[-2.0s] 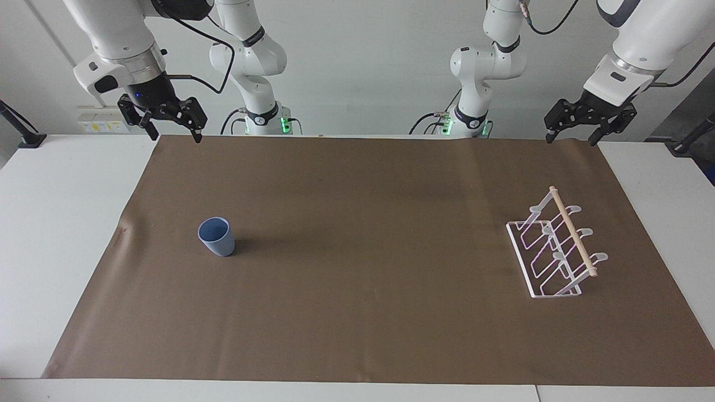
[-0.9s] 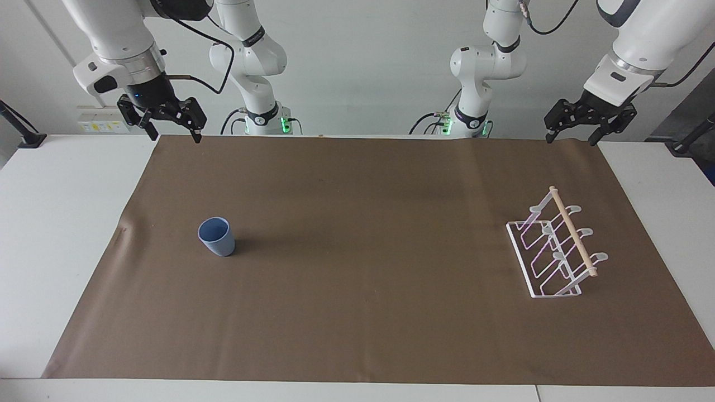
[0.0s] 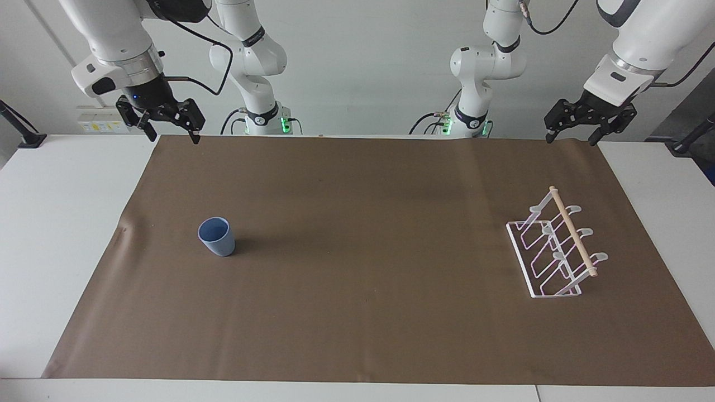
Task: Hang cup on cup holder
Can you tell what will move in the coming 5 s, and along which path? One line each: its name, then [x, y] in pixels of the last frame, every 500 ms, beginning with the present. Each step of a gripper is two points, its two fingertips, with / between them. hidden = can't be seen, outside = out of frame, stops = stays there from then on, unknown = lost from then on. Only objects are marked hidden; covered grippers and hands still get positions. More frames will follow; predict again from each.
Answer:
blue plastic cup: [217, 237] [217, 237] [217, 237] [217, 237] [217, 237] [217, 237] [217, 235] [219, 230] [235, 215] [266, 195] [303, 173]
robot's right gripper: [155, 138]/[195, 141] [160, 166]/[198, 167] [166, 209]/[201, 209] [173, 224]/[208, 224] [179, 230]/[213, 229] [193, 234]/[210, 233] [203, 235]/[204, 234] [203, 229]/[204, 228] [217, 216]/[219, 215] [250, 198]/[251, 197] [286, 178]/[287, 177]

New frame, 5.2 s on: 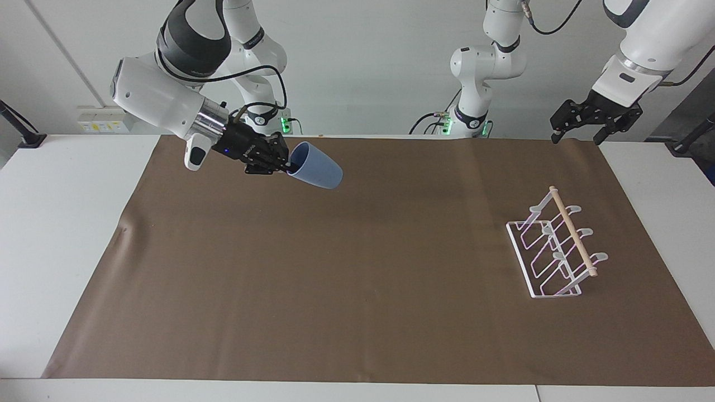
blue plastic cup: [315, 165] [333, 150] [337, 139] [339, 130] [352, 128] [358, 130] [359, 130] [359, 130] [358, 131] stops
robot's left gripper: [556, 141]/[596, 141] [528, 154]/[559, 145] [485, 162]/[497, 146] [448, 158]/[442, 134] [413, 144]/[406, 114] [410, 144]/[399, 113] [392, 142]/[381, 111] [379, 143]/[369, 112] [375, 147]/[363, 116] [372, 148]/[361, 123] [372, 148]/[361, 123]
robot's right gripper: [297, 172]/[298, 171] [316, 159]/[317, 158] [322, 153]/[322, 152] [325, 142]/[325, 140] [338, 141]/[338, 140] [342, 143]/[342, 142] stops

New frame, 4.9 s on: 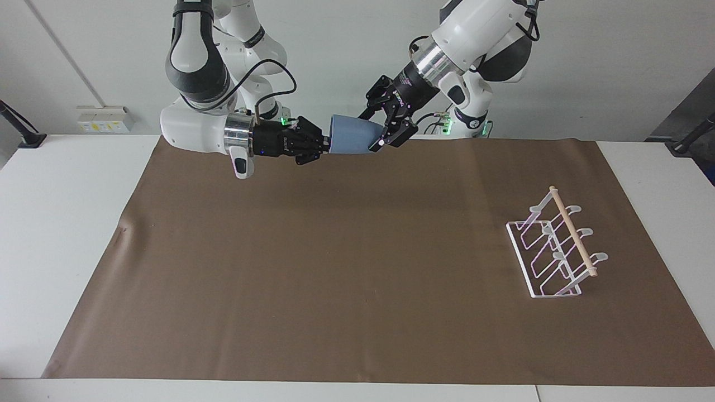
blue plastic cup: [356, 134] [353, 139] [353, 143] [354, 148] [366, 159] [396, 165] [399, 167] [424, 179] [482, 201] [532, 216] [560, 232]
robot's left gripper: [372, 148]/[361, 123] [372, 150]/[361, 126] [372, 152]/[362, 129] [373, 154]/[362, 131] [381, 159]/[371, 138] [395, 164]/[386, 144] [398, 166]/[388, 145] [426, 179]/[416, 158] [495, 200]/[476, 178] [562, 215]/[533, 195] [589, 232]/[557, 213]
robot's right gripper: [341, 147]/[342, 146] [341, 148]/[342, 142] [338, 151]/[340, 134] [333, 154]/[335, 136] [304, 167]/[314, 145] [276, 172]/[294, 148] [234, 177]/[266, 160] [196, 180]/[234, 175] [171, 165]/[211, 166] [162, 147]/[203, 151] [160, 148]/[201, 151]

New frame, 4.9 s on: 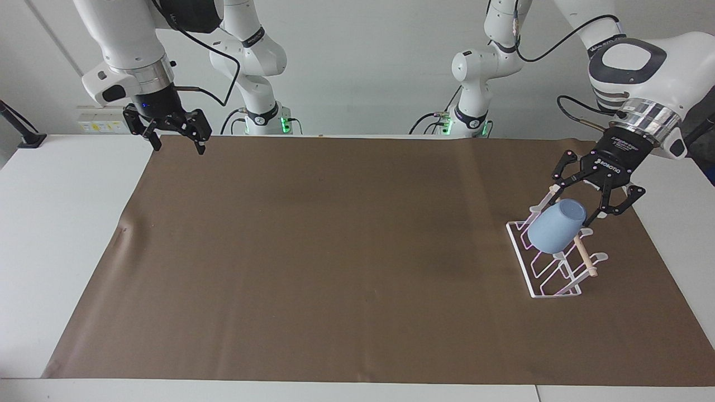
blue plastic cup: [556, 227] [568, 246] [573, 255] [568, 257] [559, 258] [552, 259] [548, 264] stops
robot's left gripper: [586, 225]/[554, 206] [599, 246]/[567, 229] [603, 253]/[571, 239] [597, 256]/[566, 243] [588, 257]/[558, 245] [579, 258]/[549, 246] [589, 256]/[548, 240] [569, 244]/[530, 225] [538, 220]/[520, 198] [530, 204]/[548, 191] [534, 178]/[570, 175]

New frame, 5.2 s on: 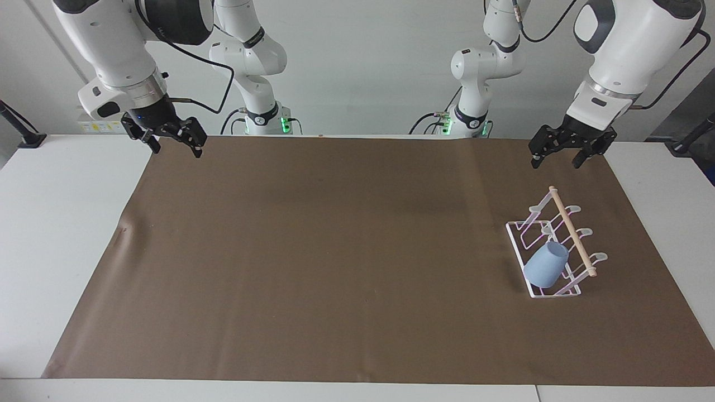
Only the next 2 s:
robot's left gripper: [536, 166]/[574, 165] [544, 149]/[584, 151] [541, 145]/[581, 147] [539, 137]/[579, 140] [539, 133]/[579, 136]

